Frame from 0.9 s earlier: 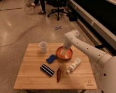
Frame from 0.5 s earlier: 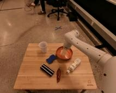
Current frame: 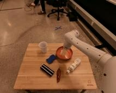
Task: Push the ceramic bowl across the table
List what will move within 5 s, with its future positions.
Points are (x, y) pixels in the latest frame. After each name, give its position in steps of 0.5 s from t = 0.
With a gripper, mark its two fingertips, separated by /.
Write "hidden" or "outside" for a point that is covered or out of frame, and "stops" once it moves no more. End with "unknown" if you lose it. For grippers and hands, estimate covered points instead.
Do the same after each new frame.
red ceramic bowl: (64, 53) (64, 53) (64, 53) (64, 53) (64, 53) (64, 53) (64, 54) (62, 57) (61, 60) (59, 64) (58, 65)
blue sponge: (51, 59) (51, 59) (51, 59) (51, 59) (51, 59) (51, 59) (51, 59) (50, 60) (48, 60) stops
dark red dried pepper: (59, 75) (59, 75) (59, 75) (59, 75) (59, 75) (59, 75) (59, 75) (59, 75) (58, 76) (58, 79) (58, 80)
robot's right gripper: (66, 46)/(62, 55) (66, 46)/(62, 55) (66, 46)/(62, 55) (65, 46)/(62, 55) (64, 46)/(61, 55) (63, 47)/(61, 56) (63, 49)/(61, 59) (62, 52)/(59, 61) (59, 56)/(57, 66) (56, 59)/(54, 69) (53, 60)/(53, 71)

